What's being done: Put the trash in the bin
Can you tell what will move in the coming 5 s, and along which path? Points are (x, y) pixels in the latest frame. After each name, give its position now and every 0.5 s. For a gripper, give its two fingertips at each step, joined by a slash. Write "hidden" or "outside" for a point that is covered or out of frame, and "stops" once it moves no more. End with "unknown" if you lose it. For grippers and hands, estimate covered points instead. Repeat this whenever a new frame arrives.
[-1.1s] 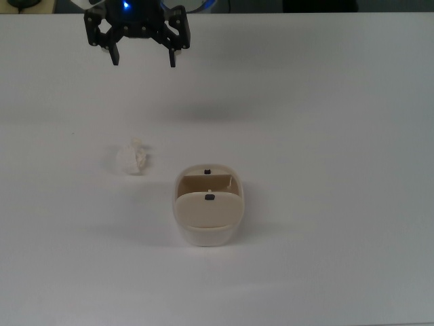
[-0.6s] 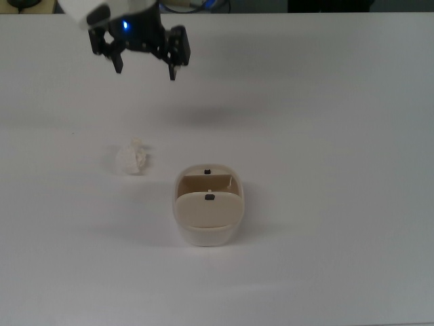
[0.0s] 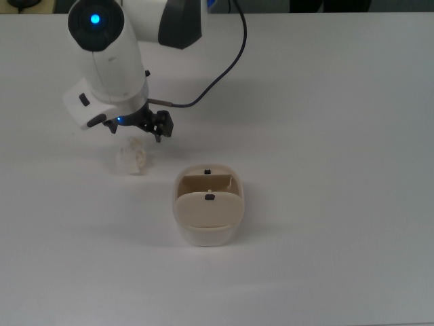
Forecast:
crumpled white tissue: (132, 157) (132, 157) (128, 160) (140, 154) (176, 159) (194, 175) hidden hidden hidden hidden hidden
gripper: (117, 129)/(158, 138) (110, 148)/(148, 156) (117, 156)/(138, 160) (122, 147)/(141, 151) (164, 163)/(184, 163) (181, 180)/(211, 179) (175, 170)/(222, 168) (150, 98)/(199, 101) (124, 50)/(176, 55) (133, 49)/(184, 52) (134, 49)/(185, 53)

